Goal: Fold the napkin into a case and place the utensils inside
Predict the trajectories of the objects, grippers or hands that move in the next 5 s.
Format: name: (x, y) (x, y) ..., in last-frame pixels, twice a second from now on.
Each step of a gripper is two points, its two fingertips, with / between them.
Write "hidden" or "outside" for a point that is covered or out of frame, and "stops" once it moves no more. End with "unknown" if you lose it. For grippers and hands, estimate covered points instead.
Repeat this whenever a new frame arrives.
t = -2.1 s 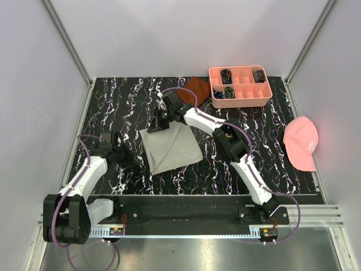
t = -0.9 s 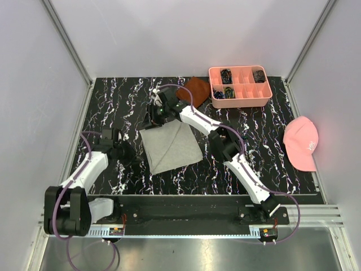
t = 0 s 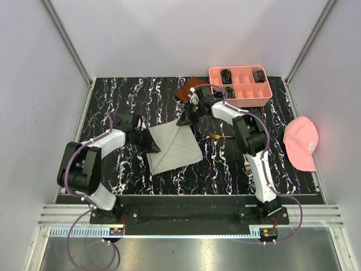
robot's left gripper: (159, 151)/(160, 150) (152, 156)/(154, 155) (158, 160)/(159, 160) (154, 169)/(155, 168) (155, 172)/(156, 172) (152, 163)/(155, 162) (140, 141)/(145, 137) (138, 139)/(141, 137) (136, 141)/(141, 138) (124, 134)/(128, 131) (125, 136)/(129, 132)
robot's right gripper: (178, 124)/(178, 125) (179, 123)/(180, 124) (177, 125)/(179, 125) (177, 124)/(178, 124) (177, 122)/(178, 122) (178, 122)/(180, 123) (176, 119)/(181, 121) (169, 129)/(173, 129) (163, 145)/(171, 143) (153, 170)/(162, 165) (148, 171)/(154, 167)

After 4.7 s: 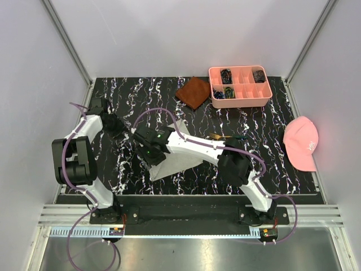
grey cloth napkin: (170, 151) (170, 151) (170, 151) (170, 151) (170, 149) (171, 148) (172, 147) (172, 147) (148, 148) (106, 149) (133, 158)
robot's left gripper: (125, 136)/(129, 132) (125, 136)/(129, 132) (125, 136)/(129, 132) (125, 138)/(130, 132) (134, 144)/(140, 138) (138, 145)/(143, 139) (140, 147)/(145, 141) (142, 144)/(144, 143) (129, 132)/(129, 132) (111, 114)/(111, 114) (154, 136)/(154, 136)
robot's right gripper: (148, 169)/(155, 164) (149, 174)/(155, 170) (151, 178)/(156, 174) (156, 174)/(156, 174) (159, 171)/(159, 171) (159, 166)/(159, 166) (158, 165)/(158, 165) (158, 163)/(158, 163) (142, 162)/(142, 162) (115, 159)/(115, 159) (161, 171)/(161, 171)

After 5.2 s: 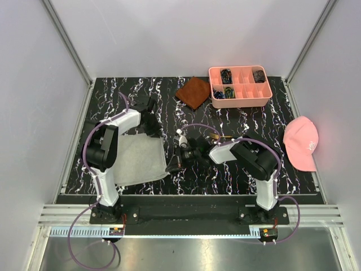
robot's left gripper: (160, 136)/(161, 135) (157, 123)/(166, 119) (165, 163)/(173, 163) (168, 168)/(176, 168) (166, 175)/(172, 175) (169, 176)/(170, 175) (168, 175)/(169, 175) (168, 176)/(168, 176) (168, 176)/(171, 176) (148, 152)/(156, 149) (129, 147)/(136, 142)
robot's right gripper: (166, 171)/(166, 171) (175, 162)/(181, 164) (171, 136)/(174, 136) (172, 139)/(174, 139) (172, 139)/(174, 139) (173, 139)/(174, 140) (171, 139)/(173, 139) (170, 137)/(170, 137) (169, 135)/(170, 136) (171, 149)/(179, 151) (168, 160)/(170, 161)

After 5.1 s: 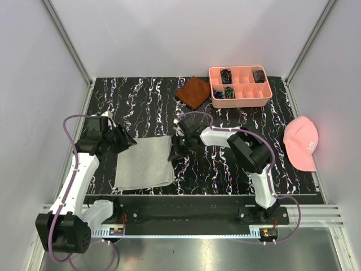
grey cloth napkin: (144, 163) (171, 151) (171, 151) (171, 151) (171, 151) (171, 151) (173, 150) (174, 151) (176, 151) (181, 151) (185, 151)
robot's left gripper: (129, 146)/(136, 142) (129, 147)/(136, 141) (119, 148)/(127, 141) (115, 150)/(123, 142) (113, 151)/(121, 142) (122, 151)/(130, 141) (135, 148)/(143, 138) (142, 146)/(149, 136) (148, 143)/(149, 141) (160, 135)/(161, 134) (169, 133)/(170, 133)
robot's right gripper: (171, 160)/(171, 160) (196, 142)/(205, 143) (152, 163)/(163, 157) (149, 172)/(157, 167) (149, 175)/(156, 171) (155, 172)/(155, 172) (157, 163)/(157, 163) (161, 163)/(161, 163) (166, 166)/(166, 166) (179, 168)/(179, 168) (187, 166)/(187, 166)

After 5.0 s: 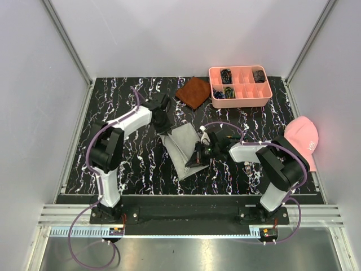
robot's left gripper: (169, 134)/(170, 133) (174, 132)/(175, 131) (165, 135)/(165, 135) (150, 138)/(150, 137) (164, 135)/(165, 135) (169, 135)/(170, 135) (171, 131)/(173, 131) (171, 131)/(173, 130) (173, 130)/(174, 130) (178, 131)/(180, 131) (175, 132)/(184, 128)
robot's right gripper: (186, 166)/(186, 166) (191, 168)/(191, 168) (180, 171)/(180, 171) (166, 175)/(166, 175) (180, 172)/(180, 172) (182, 173)/(182, 173) (184, 168)/(191, 168) (187, 137)/(190, 138) (183, 134)/(183, 134) (182, 135)/(182, 135) (185, 134)/(186, 134)

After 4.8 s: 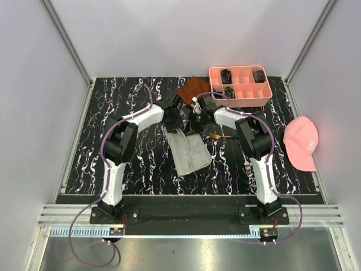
robot's left gripper: (176, 132)/(182, 130) (172, 125)/(185, 121) (167, 127)/(170, 126) (168, 131)/(170, 131) (172, 130)/(174, 129) (170, 130)/(175, 129) (176, 126)/(181, 124) (176, 128)/(179, 127) (173, 128)/(173, 128) (168, 125)/(168, 125) (168, 128)/(170, 127)
robot's right gripper: (183, 135)/(183, 135) (186, 129)/(190, 130) (181, 131)/(185, 132) (179, 127)/(181, 127) (177, 127)/(177, 127) (178, 127)/(182, 129) (185, 130)/(185, 130) stops

